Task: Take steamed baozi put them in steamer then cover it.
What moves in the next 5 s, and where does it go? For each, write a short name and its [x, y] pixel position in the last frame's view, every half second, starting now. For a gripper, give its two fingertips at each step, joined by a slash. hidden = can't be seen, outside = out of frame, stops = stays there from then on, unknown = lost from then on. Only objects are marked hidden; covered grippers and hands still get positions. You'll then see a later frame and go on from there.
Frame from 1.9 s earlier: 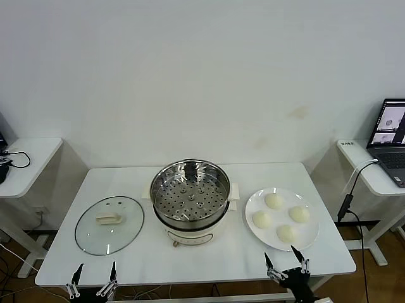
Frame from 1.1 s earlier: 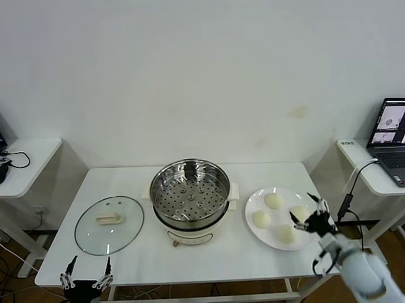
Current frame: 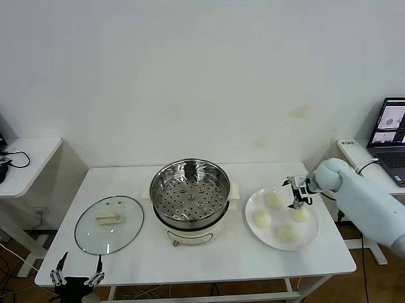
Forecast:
white baozi: [274, 201] [274, 201] [273, 199] [273, 191] [262, 165] [239, 157] [213, 166] [187, 175] stops
robot's left gripper: [67, 254]/[100, 256] [63, 253]/[97, 254] [60, 252]/[94, 253] [60, 253]/[94, 254] [64, 250]/[97, 252] [60, 246]/[93, 248] [59, 244]/[93, 246] [59, 243]/[92, 245] [60, 243]/[93, 245] [59, 241]/[93, 243] [65, 233]/[98, 237]
robot's right gripper: [283, 187]/[287, 207] [275, 190]/[280, 209] [271, 192]/[274, 207] [273, 188]/[276, 201] [263, 157]/[267, 172] [215, 139]/[221, 155] [185, 161]/[197, 173] [180, 172]/[194, 180] [182, 173]/[201, 183] [192, 156]/[209, 172] [245, 158]/[256, 179]

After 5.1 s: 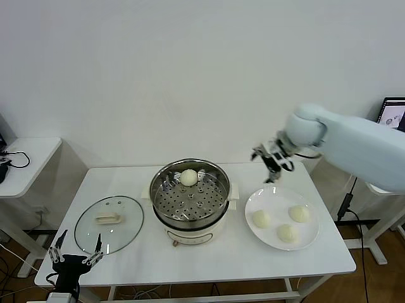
white baozi: [262, 219] [262, 219] [262, 219] [261, 219] [265, 212] [268, 187] [242, 175] [198, 180] [177, 186] [170, 192] [170, 192]
robot's left gripper: [66, 232]/[99, 235] [67, 228]/[99, 232] [64, 232]/[97, 234] [63, 231]/[96, 234] [64, 230]/[97, 233] [66, 227]/[99, 231] [63, 224]/[96, 228] [59, 224]/[93, 226] [57, 221]/[92, 223] [57, 220]/[92, 223] [61, 219]/[95, 222]
robot's right gripper: [256, 163]/[267, 185] [275, 192]/[283, 213] [266, 206]/[273, 227] [260, 210]/[266, 229] [262, 209]/[267, 224] [273, 180]/[277, 196] [236, 156]/[240, 173] [191, 168]/[194, 185] [172, 181]/[173, 198] [172, 181]/[174, 202] [199, 165]/[205, 188]

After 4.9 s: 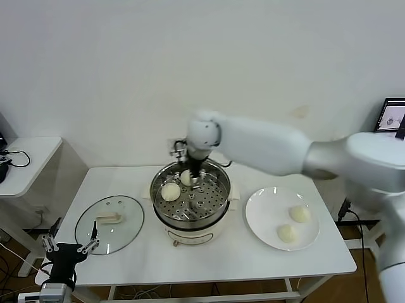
white baozi: [287, 233] [287, 233] [287, 233] [287, 233] [287, 233] [286, 217] [285, 198] [262, 192] [224, 195] [186, 198] [186, 207]
robot's left gripper: [59, 219]/[94, 222] [67, 219]/[101, 223] [68, 223]/[102, 227] [68, 226]/[102, 230] [66, 225]/[100, 229] [66, 225]/[100, 229] [66, 221]/[100, 225] [68, 220]/[101, 224] [60, 221]/[95, 224] [54, 221]/[90, 224] [53, 221]/[89, 224]
robot's right gripper: [189, 168]/[194, 190] [246, 171]/[254, 195] [283, 198]/[292, 222] [290, 217]/[299, 240] [286, 223]/[294, 244] [286, 227]/[291, 241] [288, 202]/[292, 217] [259, 157]/[263, 172] [204, 165]/[212, 180] [181, 192]/[193, 204] [179, 206]/[193, 216]

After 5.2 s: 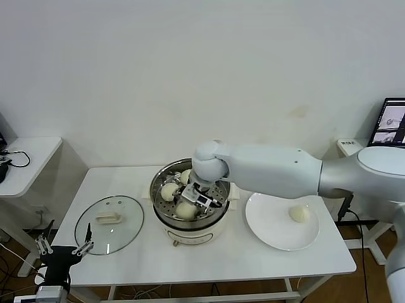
white baozi: [300, 214] [300, 214] [300, 214] [300, 214] [300, 214] [300, 214] [299, 213] [298, 198] [268, 169] [226, 166] [205, 181]
robot's left gripper: [53, 221]/[89, 224] [51, 218]/[87, 222] [56, 214]/[91, 219] [64, 214]/[98, 220] [64, 217]/[97, 222] [62, 217]/[96, 222] [63, 217]/[96, 222] [64, 215]/[98, 220] [68, 211]/[101, 217] [63, 212]/[97, 217] [60, 212]/[94, 217]
robot's right gripper: [177, 204]/[196, 217] [184, 179]/[203, 196] [239, 161]/[251, 183] [293, 185]/[300, 207] [307, 200]/[312, 221] [300, 203]/[304, 224] [299, 206]/[301, 222] [299, 193]/[302, 209] [270, 159]/[273, 177] [222, 157]/[225, 176] [206, 174]/[207, 192]

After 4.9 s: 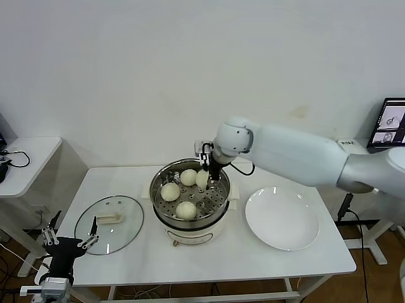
white baozi: [204, 179] [206, 189] stops
robot's left gripper: [60, 212]/[95, 217] [60, 212]/[94, 217] [60, 212]/[95, 217] [61, 212]/[95, 217] [65, 213]/[98, 218] [67, 212]/[97, 221] [89, 212]/[101, 228] [98, 207]/[101, 223] [101, 203]/[103, 219] [102, 198]/[103, 214] [101, 195]/[103, 211]
robot's right gripper: [207, 171]/[208, 189] [208, 180]/[209, 198] [209, 177]/[209, 198] [211, 160]/[207, 183] [220, 140]/[206, 160] [265, 153]/[241, 163] [327, 200]/[299, 200] [350, 220]/[320, 218] [355, 227]/[324, 223] [354, 232]/[323, 228] [350, 233]/[320, 230]

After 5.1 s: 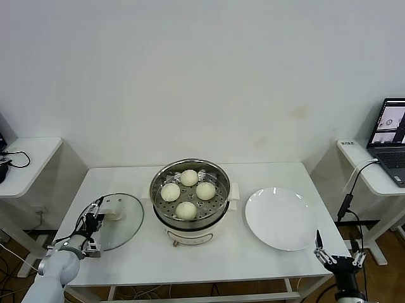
glass lid with cream handle: [109, 222] [108, 222] [107, 222] [98, 218] [82, 207] [109, 197] [149, 189] [175, 186] [187, 188] stops
robot's left gripper: [101, 196]/[104, 211] [102, 200]/[104, 206] [103, 203]/[104, 205] [93, 198]/[94, 199] [68, 187]/[69, 189] [92, 169]/[93, 170] [139, 164]/[139, 166] [169, 161]/[170, 162] [181, 164]/[181, 166] [184, 167]/[185, 168] [185, 166]/[185, 168]
robot's right gripper: [349, 234]/[319, 230] [344, 236]/[315, 233] [344, 236]/[315, 233] [341, 233]/[311, 231] [335, 231]/[306, 230] [329, 232]/[300, 232] [317, 234]/[288, 236] [309, 236]/[281, 238] [307, 237]/[280, 240] [305, 237]/[278, 241] [303, 238]/[276, 241]

